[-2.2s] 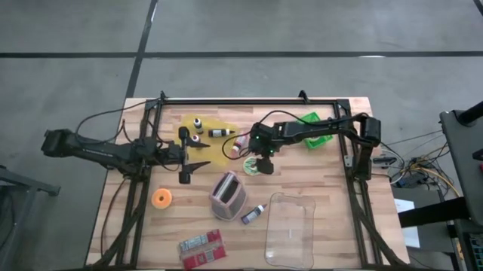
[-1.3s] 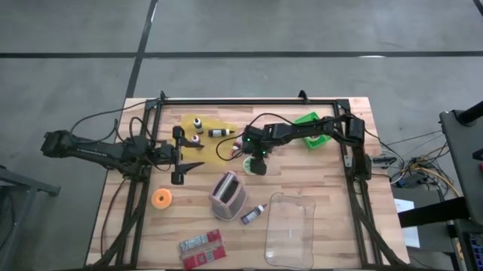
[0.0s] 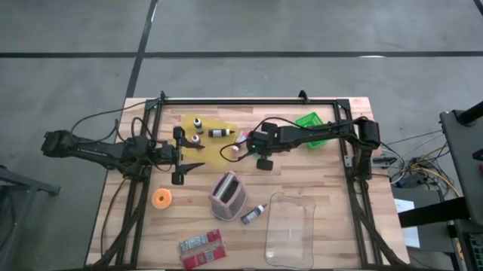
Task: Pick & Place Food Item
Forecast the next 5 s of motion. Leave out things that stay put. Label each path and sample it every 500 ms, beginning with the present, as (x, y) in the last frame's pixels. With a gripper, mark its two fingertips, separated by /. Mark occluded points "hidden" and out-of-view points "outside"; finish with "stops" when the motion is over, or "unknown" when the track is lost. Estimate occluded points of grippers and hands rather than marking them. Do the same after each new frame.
pale green spool: (258, 151) hidden hidden hidden hidden (315, 121) (315, 126) stops
robot's right gripper: (260, 148)/(260, 148) (270, 139)/(270, 139) (279, 130)/(279, 130) (306, 120)/(306, 120) (311, 119)/(311, 119) (315, 119)/(315, 119) (314, 124)/(314, 124) (312, 126)/(312, 126) (311, 127)/(314, 124) (309, 129)/(316, 121) (309, 126)/(316, 118)

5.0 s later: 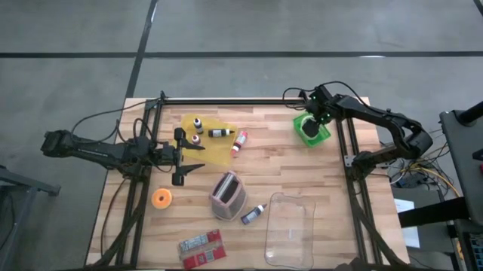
clear plastic tray: (290, 230) (290, 230) (290, 230) (290, 230) (290, 230) (290, 230) (290, 230) (295, 230) (301, 230) stops
robot's right gripper: (309, 126)/(316, 118) (314, 126)/(321, 118) (309, 125)/(316, 118) (292, 138)/(295, 128) (279, 170)/(279, 158) (266, 200)/(262, 188) (260, 218)/(254, 206) (263, 218)/(258, 206) stops

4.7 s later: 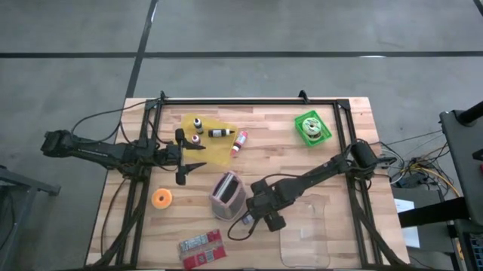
robot's right gripper: (263, 215)/(258, 205) (263, 216)/(258, 206) (260, 215)/(258, 209) (259, 211)/(259, 211) (260, 215)/(259, 214) (260, 220)/(256, 209) (259, 222)/(255, 210) (258, 217)/(256, 210) (258, 216)/(256, 211) (260, 208)/(259, 203) (268, 191)/(267, 186)

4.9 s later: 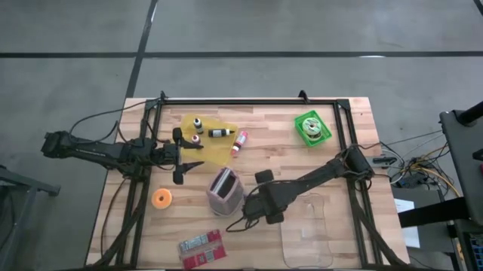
purple food coloring bottle: hidden (261, 172) (257, 149) (241, 135) (230, 133) stops
robot's left gripper: (203, 147)/(204, 162) (203, 147)/(204, 162) (203, 147)/(204, 161) (199, 139)/(200, 154) (195, 133)/(197, 149) (210, 129)/(214, 144) (221, 129)/(223, 145) (225, 127)/(227, 142) (226, 126)/(229, 141) (226, 127)/(229, 140) (227, 131)/(228, 138)
robot's right gripper: (266, 196)/(265, 191) (273, 168)/(271, 163) (267, 148)/(267, 143) (253, 135)/(252, 129) (241, 131)/(241, 125) (241, 133)/(240, 127) (241, 134)/(241, 128) stops

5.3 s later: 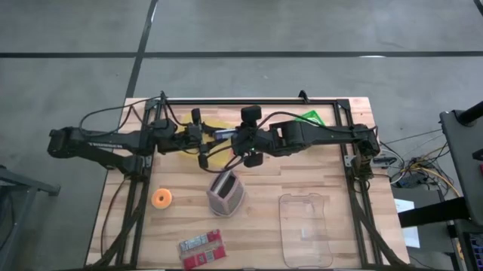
purple food coloring bottle: (228, 134) (217, 128) (179, 133) (185, 143) (191, 141) (194, 140) (197, 139) (200, 138) (202, 138) (210, 133) (219, 129)
robot's left gripper: (226, 130)/(228, 138) (213, 126)/(216, 133) (175, 132)/(178, 140) (182, 142)/(184, 150) (190, 139)/(192, 147) (196, 137)/(198, 145) (196, 137)/(198, 145) (197, 137)/(199, 144) (197, 137)/(199, 145) (200, 137)/(201, 145) (198, 130)/(201, 146)
robot's right gripper: (238, 136)/(237, 130) (236, 138)/(237, 125) (224, 147)/(223, 134) (215, 153)/(211, 139) (213, 144)/(210, 130) (211, 146)/(208, 132) (211, 144)/(208, 131) (211, 144)/(208, 132) (211, 141)/(210, 135) (216, 139)/(214, 134) (222, 133)/(221, 127)

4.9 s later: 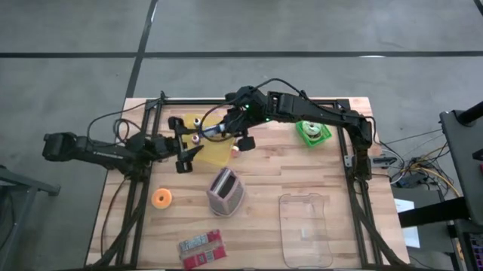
purple food coloring bottle: (217, 129) (226, 129) (238, 126) (240, 127) (238, 124) (238, 124) hidden hidden hidden hidden hidden
yellow translucent tray: (208, 140) (208, 140) (208, 140) (208, 140) (208, 140) (208, 140) (213, 138) (215, 137) stops
red-capped bottle: (197, 142) (197, 142) (197, 142) (197, 142) (197, 142) (197, 142) (202, 140) (205, 140) stops
robot's right gripper: (222, 134)/(221, 128) (235, 129)/(233, 124) (246, 127)/(244, 122) (247, 126)/(244, 122) (243, 125)/(241, 120) (243, 124)/(241, 120) (244, 126)/(241, 123) (240, 122)/(236, 120) (243, 129)/(239, 128) (244, 134)/(239, 133) (239, 136)/(233, 134)

